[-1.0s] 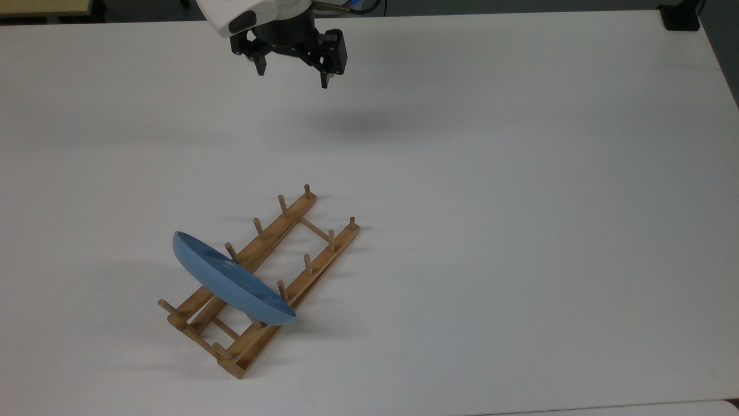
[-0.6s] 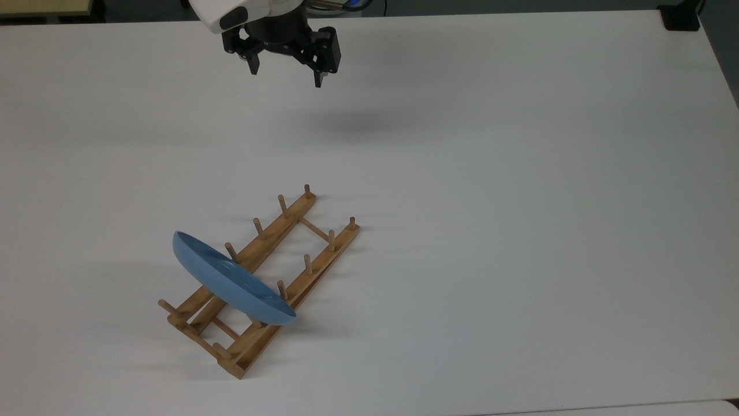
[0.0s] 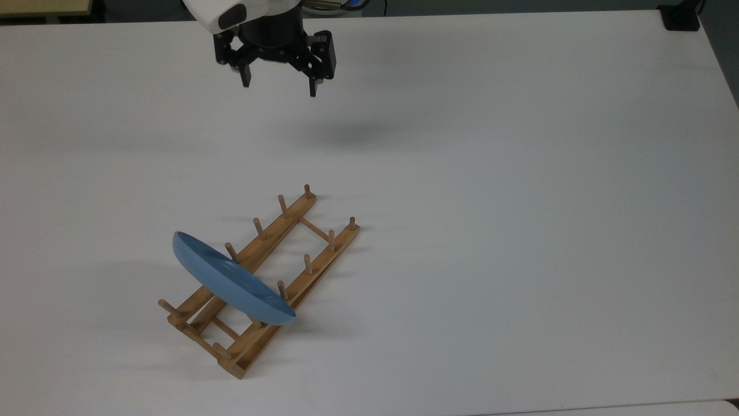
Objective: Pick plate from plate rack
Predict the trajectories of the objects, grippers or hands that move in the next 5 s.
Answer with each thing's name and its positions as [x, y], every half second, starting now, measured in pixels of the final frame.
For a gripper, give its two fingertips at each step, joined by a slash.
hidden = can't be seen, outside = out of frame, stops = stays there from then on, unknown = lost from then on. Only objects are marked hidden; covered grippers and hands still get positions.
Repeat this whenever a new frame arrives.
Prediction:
blue plate: [234, 278] [234, 278] [234, 278] [234, 278] [234, 278] [234, 279] [233, 281] [226, 284] [203, 277] [264, 271] [375, 208]
gripper: [250, 83]/[311, 92] [193, 123]/[263, 127] [160, 179]/[226, 184] [141, 218]/[196, 222] [156, 235]/[196, 236] [157, 248]/[188, 251] [168, 253]/[176, 254] [161, 251]/[166, 251] [130, 221]/[134, 223] [209, 217]/[213, 219] [330, 168]/[333, 169]

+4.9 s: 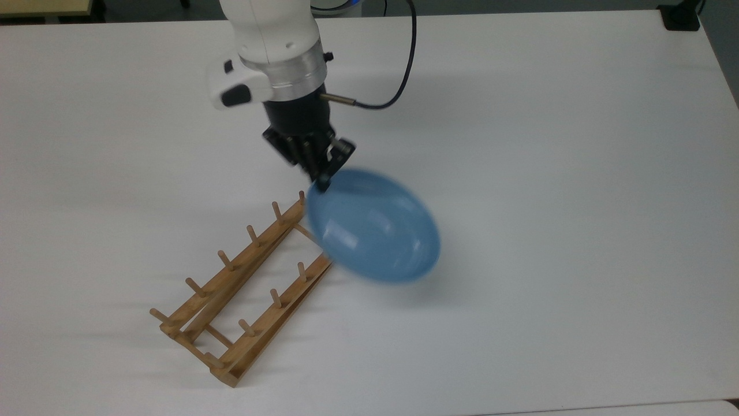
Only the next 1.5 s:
blue plate: [373, 225] [383, 116] [349, 111] [343, 114]
gripper: [322, 184]/[325, 185] [329, 108]/[332, 108] [300, 110]/[303, 109] [258, 131]/[277, 128]

